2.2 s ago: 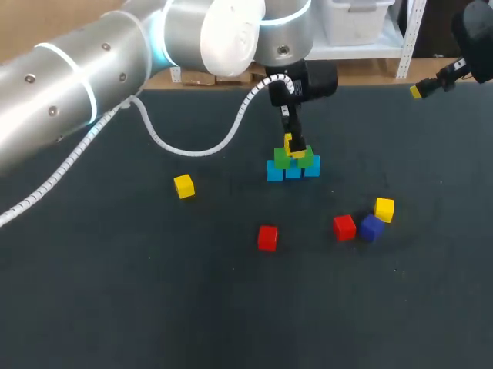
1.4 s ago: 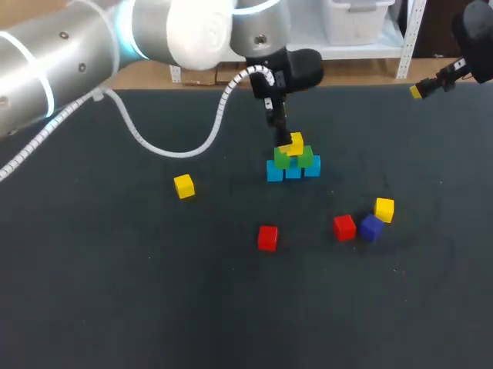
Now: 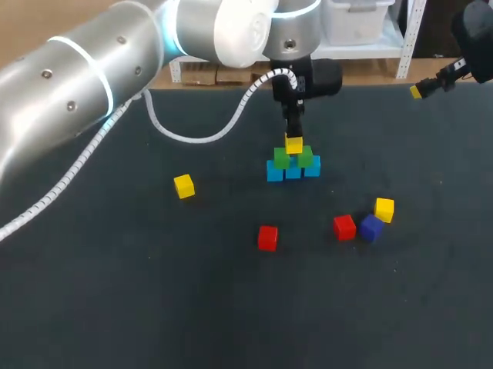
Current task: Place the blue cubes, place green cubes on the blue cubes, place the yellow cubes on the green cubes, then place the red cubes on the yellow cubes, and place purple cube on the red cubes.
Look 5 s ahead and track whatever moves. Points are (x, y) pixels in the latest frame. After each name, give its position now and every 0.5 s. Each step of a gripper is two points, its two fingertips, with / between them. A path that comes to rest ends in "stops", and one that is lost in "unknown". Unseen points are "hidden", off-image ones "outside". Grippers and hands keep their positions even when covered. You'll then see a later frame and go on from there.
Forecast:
robot's left gripper: (294, 131)/(295, 141) (293, 132)/(294, 141) (295, 129)/(296, 139) (291, 129)/(293, 140) (291, 138)/(292, 150) (291, 134)/(293, 146) (292, 135)/(294, 147) (290, 122)/(297, 155) (270, 113)/(280, 149) (219, 112)/(235, 148) (175, 141)/(199, 171)

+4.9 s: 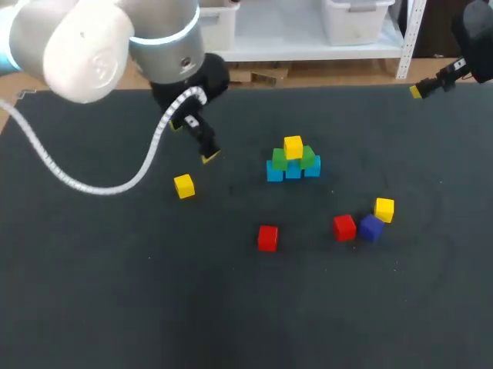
yellow cube: (184, 186) (184, 186) (184, 186) (184, 188) (188, 183) (206, 161) (237, 134) (256, 136) (269, 142) (274, 143) (276, 143)
robot's left gripper: (178, 128)/(206, 157) (180, 163)/(196, 197) (174, 169)/(190, 200) (173, 172)/(186, 202) (182, 178)/(186, 189) (202, 147)/(204, 159) (237, 123)/(236, 135) (257, 127)/(258, 138) (269, 134)/(270, 145) (274, 133)/(275, 144) (276, 134)/(277, 145)

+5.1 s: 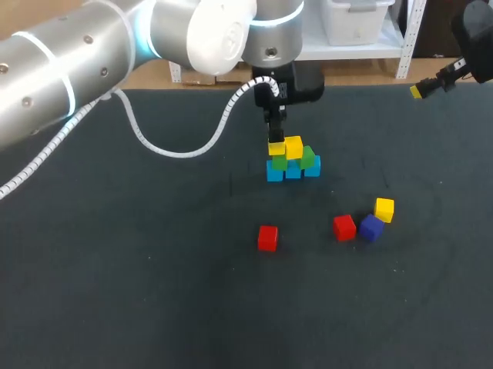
robot's left gripper: (276, 134)/(277, 145) (275, 136)/(276, 146) (276, 137)/(277, 147) (276, 136)/(277, 147) (276, 132)/(278, 153) (262, 110)/(270, 140) (219, 83)/(235, 114) (166, 76)/(190, 108) (115, 64)/(151, 94) (94, 74)/(133, 101) (93, 79)/(133, 105)

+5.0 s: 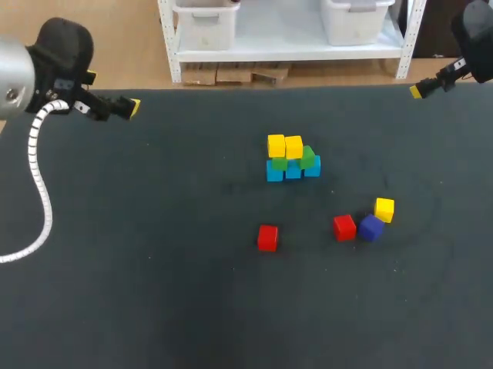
yellow cube: (384, 210) (384, 210) (384, 210) (384, 210) (384, 210) (383, 209) (379, 202) (368, 181) (351, 153) (333, 135) (321, 134)
robot's right gripper: (416, 93)/(448, 73) (416, 93)/(448, 73) (405, 115)/(432, 88) (403, 167)/(413, 132) (399, 201)/(390, 166) (390, 214)/(380, 184) (385, 209)/(380, 191) (379, 187)/(376, 176) (362, 160)/(358, 148) (338, 136)/(336, 125) (325, 137)/(323, 126)

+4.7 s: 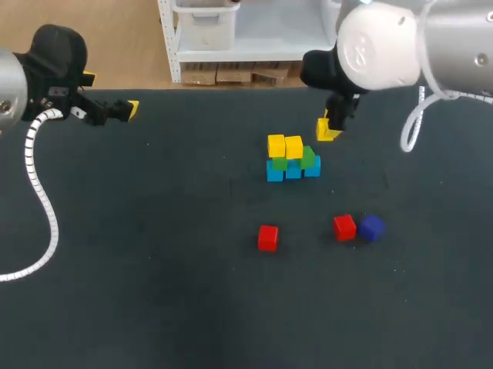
yellow cube: (325, 130) (319, 136) (313, 143) (310, 143) (310, 141) (311, 144) stops
robot's right gripper: (330, 135)/(329, 124) (321, 140)/(319, 129) (319, 148)/(317, 137) (316, 149)/(314, 138) (316, 145)/(314, 134) (316, 149)/(314, 138) (317, 150)/(314, 139) (316, 150)/(314, 139) (317, 159)/(312, 132) (318, 155)/(316, 123) (341, 164)/(339, 131)

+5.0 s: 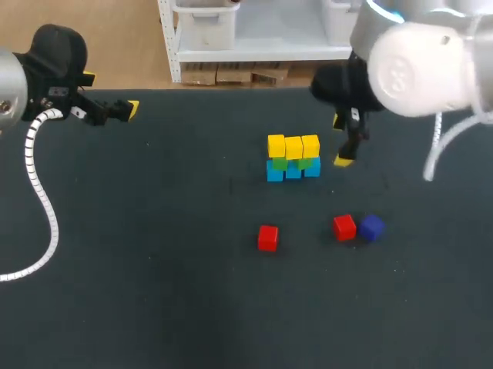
red cube: (344, 228) (344, 228) (344, 228) (344, 228) (345, 218) (348, 193) (351, 169) (330, 138) (316, 131) (305, 128) (304, 129)
robot's right gripper: (341, 164)/(339, 131) (348, 209)/(343, 171) (351, 225)/(344, 185) (356, 239)/(347, 199) (351, 240)/(341, 207) (348, 226)/(344, 213) (353, 183)/(351, 169) (331, 142)/(329, 128) (313, 132)/(311, 119) (307, 132)/(306, 120) (306, 134)/(304, 123)

